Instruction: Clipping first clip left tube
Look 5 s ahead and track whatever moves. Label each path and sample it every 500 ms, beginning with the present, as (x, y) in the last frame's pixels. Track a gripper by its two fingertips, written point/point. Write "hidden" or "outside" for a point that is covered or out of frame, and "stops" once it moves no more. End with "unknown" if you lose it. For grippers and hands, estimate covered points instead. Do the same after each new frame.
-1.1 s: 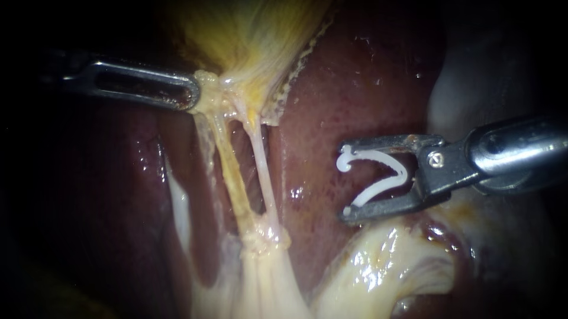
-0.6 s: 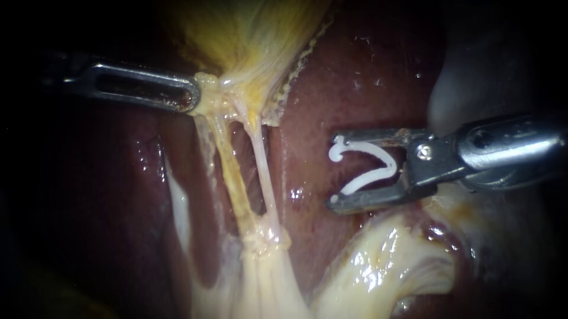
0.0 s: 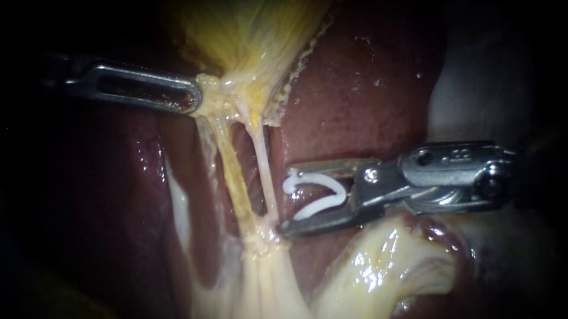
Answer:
white surgical clip: (314, 194) (289, 208) (282, 208) (278, 197) (274, 195) (254, 207) (241, 229) (233, 243) (225, 244) (214, 245) (213, 245)
yellow tissue tube: (233, 177) (233, 178) (233, 179) (233, 175) (234, 175) (234, 180) (231, 185) (227, 188) (223, 189) (218, 191) (218, 191)
right gripper: (288, 170)/(280, 230) (264, 186)/(256, 245) (261, 186)/(250, 243) (258, 177)/(248, 229) (254, 177)/(248, 227) (231, 190)/(228, 239) (216, 209)/(215, 264) (207, 223)/(205, 281) (199, 227)/(195, 277) (188, 235)/(185, 267) (185, 240)/(185, 259)

